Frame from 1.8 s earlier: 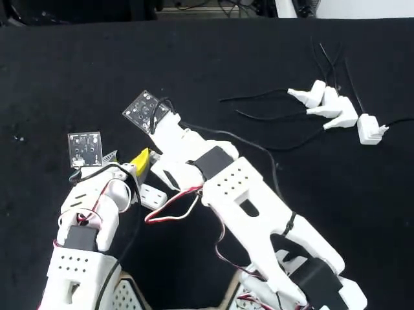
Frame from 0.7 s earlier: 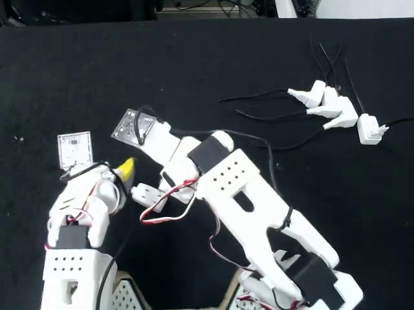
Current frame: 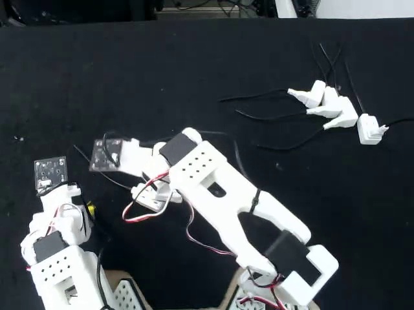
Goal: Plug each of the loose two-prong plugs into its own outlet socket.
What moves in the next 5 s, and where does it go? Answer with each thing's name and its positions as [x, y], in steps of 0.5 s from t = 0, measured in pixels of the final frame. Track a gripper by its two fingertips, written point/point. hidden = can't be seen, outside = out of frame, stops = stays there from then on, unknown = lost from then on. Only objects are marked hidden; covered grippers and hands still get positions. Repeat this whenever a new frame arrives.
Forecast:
white two-prong plug with black cord: [169, 196] [160, 186] [163, 180] [190, 201] [208, 214] [211, 224] [207, 214] [202, 197] [195, 183] [184, 174] [173, 164]
left gripper: [78, 206]/[94, 206] [78, 207]/[94, 207] [78, 207]/[94, 207] [78, 207]/[95, 208] [78, 207]/[95, 209] [78, 207]/[95, 209] [78, 207]/[95, 209] [78, 207]/[95, 209] [82, 199]/[101, 200] [92, 178]/[117, 179] [101, 157]/[132, 157]
right gripper: [167, 201]/[170, 190] [156, 191]/[163, 180] [158, 185]/[166, 174] [185, 205]/[193, 194] [205, 215]/[212, 204] [208, 228]/[214, 217] [204, 218]/[210, 207] [198, 202]/[205, 191] [190, 189]/[198, 177] [180, 180]/[187, 168] [169, 172]/[177, 159]

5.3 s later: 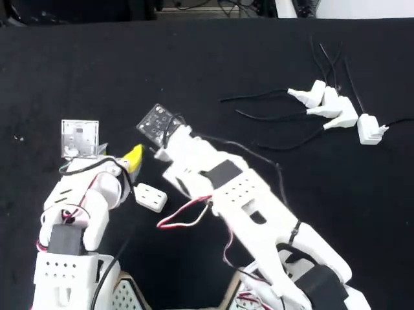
white two-prong plug with black cord: [166, 158] [163, 163] hidden hidden hidden hidden [173, 181] [195, 194] [213, 215] [217, 230] [218, 220]
left gripper: [107, 144]/[142, 145] [114, 146]/[146, 148] [117, 149]/[148, 154] [118, 153]/[148, 160] [119, 157]/[149, 163] [111, 168]/[136, 171] [103, 179]/[124, 179] [103, 182]/[124, 182] [106, 183]/[126, 185] stops
right gripper: [163, 167]/[171, 153] [160, 172]/[168, 158] [158, 178]/[166, 164] [158, 185]/[166, 172] [158, 185]/[166, 172] [163, 186]/[171, 173] [168, 188]/[175, 175] [191, 199]/[198, 188] [208, 219]/[216, 208] [213, 234]/[220, 223] [214, 224]/[220, 213]

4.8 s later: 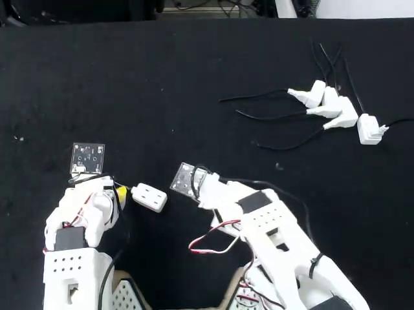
white two-prong plug with black cord: [223, 228] [210, 207] [192, 190] [173, 173] [164, 172] hidden hidden hidden [172, 198] [173, 200] [175, 194]
left gripper: [106, 185]/[126, 187] [106, 185]/[126, 187] [104, 168]/[131, 169] [102, 151]/[136, 151] [118, 148]/[151, 155] [122, 150]/[153, 161] [123, 152]/[153, 162] [118, 170]/[142, 178] [112, 193]/[129, 197] [135, 207]/[152, 215] [129, 195]/[147, 200]
right gripper: [219, 232]/[225, 222] [206, 212]/[213, 201] [188, 196]/[195, 184] [171, 180]/[178, 168] [162, 179]/[170, 166] [159, 182]/[167, 169] [156, 181]/[164, 168] [161, 190]/[168, 177] [166, 201]/[174, 189] [169, 205]/[176, 194] [170, 199]/[178, 188]

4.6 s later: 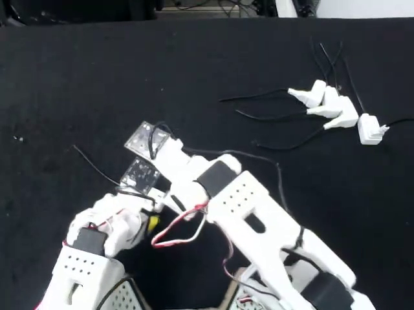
white two-prong plug with black cord: [173, 201] [175, 193] [177, 185] [166, 193] [177, 194] [199, 198] [210, 204] [209, 204] [208, 199] [207, 190] [206, 182]
left gripper: [142, 210]/[158, 218] [126, 191]/[145, 196] [110, 172]/[131, 173] [105, 180]/[125, 181] [103, 183]/[123, 184] [103, 183]/[123, 184] [103, 183]/[123, 184] [104, 184]/[123, 186] [106, 188]/[125, 190] [109, 191]/[127, 193] [112, 193]/[129, 196]
right gripper: [169, 205]/[177, 194] [170, 198]/[178, 186] [172, 190]/[180, 178] [162, 199]/[169, 187] [173, 199]/[180, 188] [196, 203]/[200, 192] [208, 210]/[210, 198] [208, 210]/[209, 197] [206, 205]/[209, 192] [204, 196]/[209, 184] [203, 188]/[209, 176]

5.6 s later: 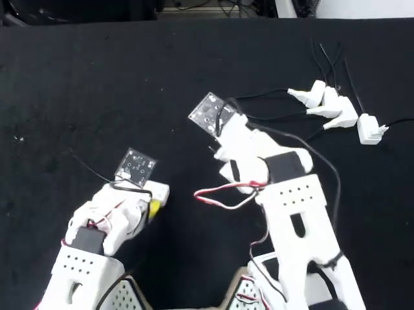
white outlet socket with black cord: [152, 192] [152, 193] [152, 194] [154, 182] [156, 173] stops
white two-prong plug with black cord: [225, 158] [232, 169] [232, 169] [233, 172] [226, 173] [197, 170] hidden hidden hidden hidden hidden
left gripper: [142, 195]/[160, 202] [146, 192]/[166, 200] [144, 202]/[160, 211] [150, 185]/[164, 193] [148, 172]/[164, 179] [127, 150]/[151, 152] [120, 142]/[155, 147] [127, 147]/[159, 161] [126, 150]/[157, 162] [121, 145]/[153, 155] [123, 150]/[151, 165]
right gripper: [221, 165]/[230, 153] [229, 178]/[237, 165] [229, 178]/[237, 165] [230, 181]/[238, 167] [222, 182]/[231, 168] [190, 181]/[198, 167] [175, 185]/[184, 172] [176, 185]/[184, 172] [175, 185]/[184, 172] [175, 181]/[183, 169] [166, 187]/[173, 174]

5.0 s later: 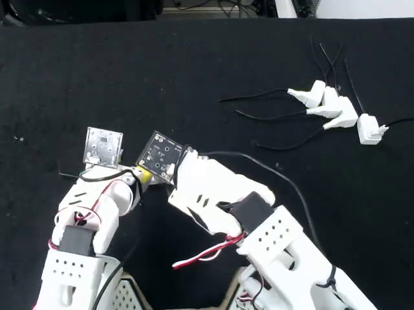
white two-prong plug with black cord: hidden hidden hidden [160, 165] [163, 159] [164, 157] [164, 160] [162, 158] [152, 160] [169, 201] [168, 203]
left gripper: [123, 150]/[151, 165] [123, 153]/[153, 167] [119, 158]/[148, 165] [111, 170]/[136, 171] [109, 177]/[131, 179] [109, 178]/[131, 180] [109, 178]/[131, 180] [109, 178]/[131, 180] [105, 178]/[126, 180] stops
right gripper: [166, 187]/[173, 174] [164, 185]/[172, 172] [164, 182]/[171, 169] [159, 174]/[166, 162] [160, 164]/[165, 153] [161, 162]/[165, 151] [161, 165]/[165, 153] [160, 164]/[164, 152] [150, 167]/[154, 153] [151, 183]/[156, 163] [149, 189]/[158, 169]

